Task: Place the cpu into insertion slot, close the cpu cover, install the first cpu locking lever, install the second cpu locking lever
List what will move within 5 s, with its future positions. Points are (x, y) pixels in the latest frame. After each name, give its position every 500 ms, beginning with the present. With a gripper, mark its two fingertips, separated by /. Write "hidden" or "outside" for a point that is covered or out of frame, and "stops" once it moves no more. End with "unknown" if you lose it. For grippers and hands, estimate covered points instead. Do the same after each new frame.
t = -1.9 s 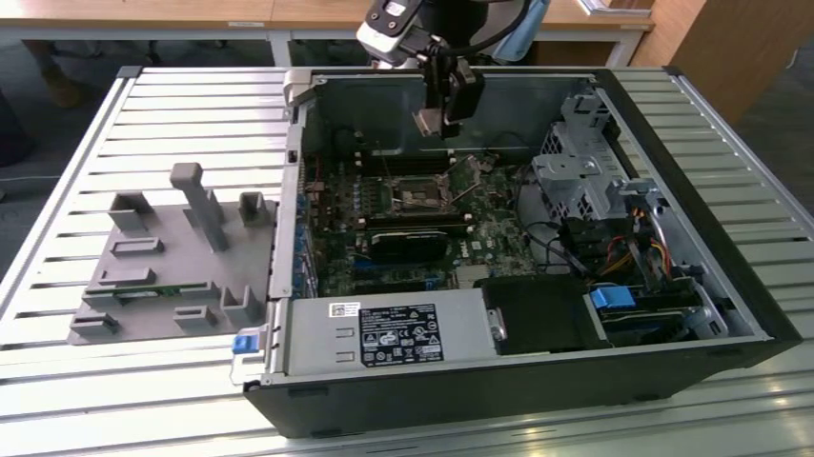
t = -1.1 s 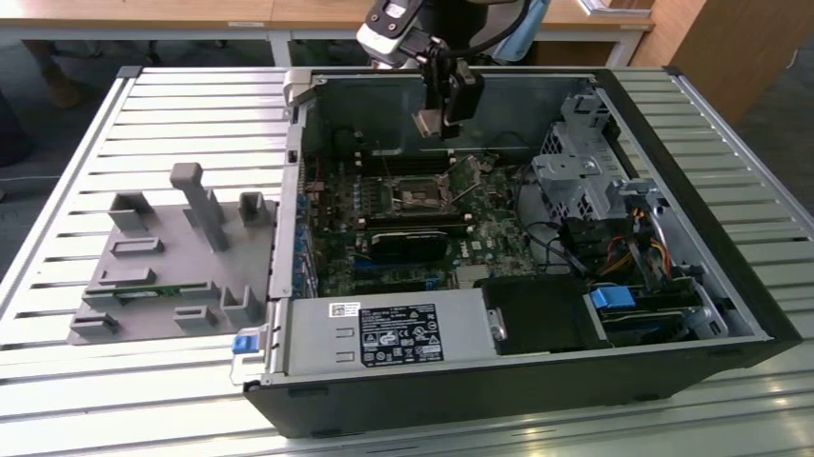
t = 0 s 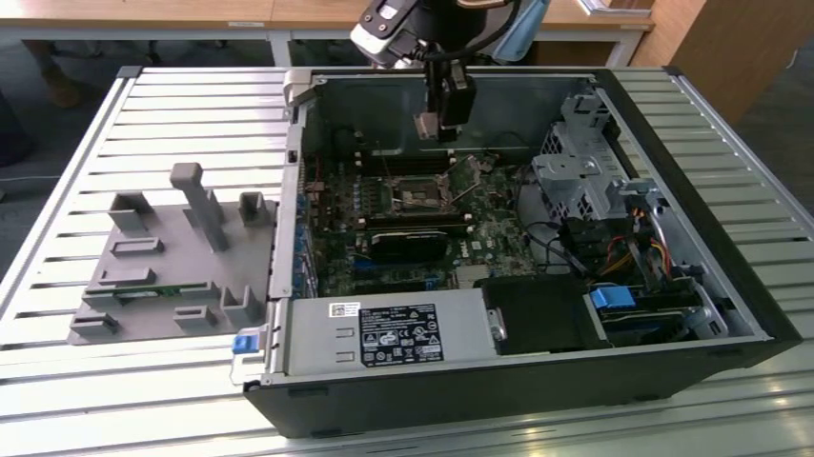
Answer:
silver CPU chip: (434, 126) (433, 129) (433, 133) (431, 138) stops
gripper: (444, 146)/(436, 121) (443, 149)/(437, 125) (442, 154)/(436, 129) (441, 159)/(435, 134) stops

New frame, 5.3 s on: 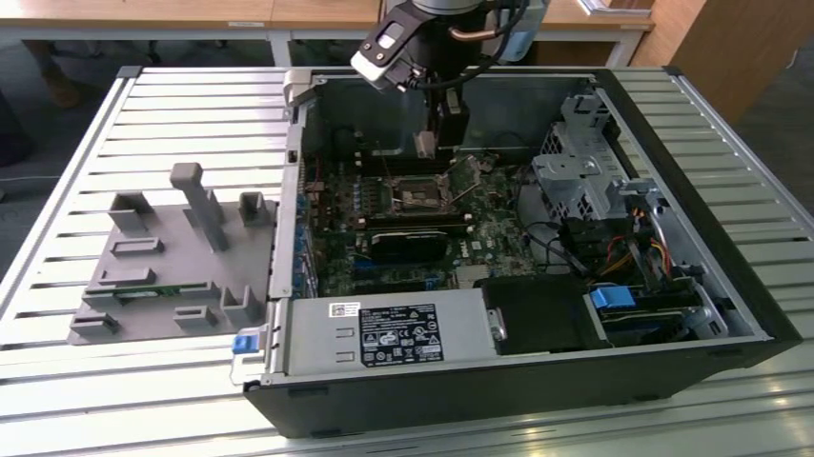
silver CPU chip: (431, 145) (431, 146) (431, 146) (431, 146) (430, 150) (428, 153) (427, 157) (426, 160) (424, 164) (423, 167) (422, 170)
gripper: (441, 164)/(435, 140) (442, 165)/(434, 140) (442, 165)/(433, 141) (442, 166)/(433, 141) (440, 169)/(434, 145) (437, 172)/(431, 148) (436, 175)/(430, 151) (435, 178)/(430, 154) (434, 183)/(429, 159) (432, 187)/(427, 164) (431, 190)/(425, 166)

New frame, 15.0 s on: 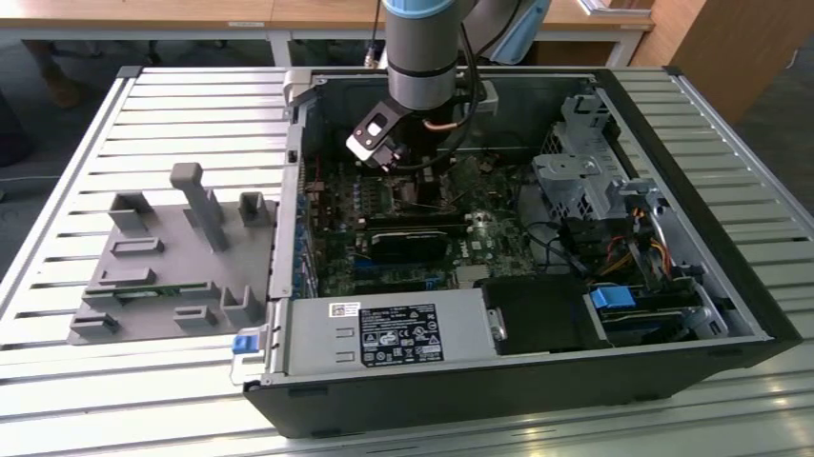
gripper: (422, 211)/(418, 188) (423, 212)/(418, 186) (422, 212)/(418, 186) (422, 211)/(418, 185) (423, 207)/(418, 181) (423, 202)/(419, 176) (423, 199)/(419, 180) (422, 194)/(421, 185) stops

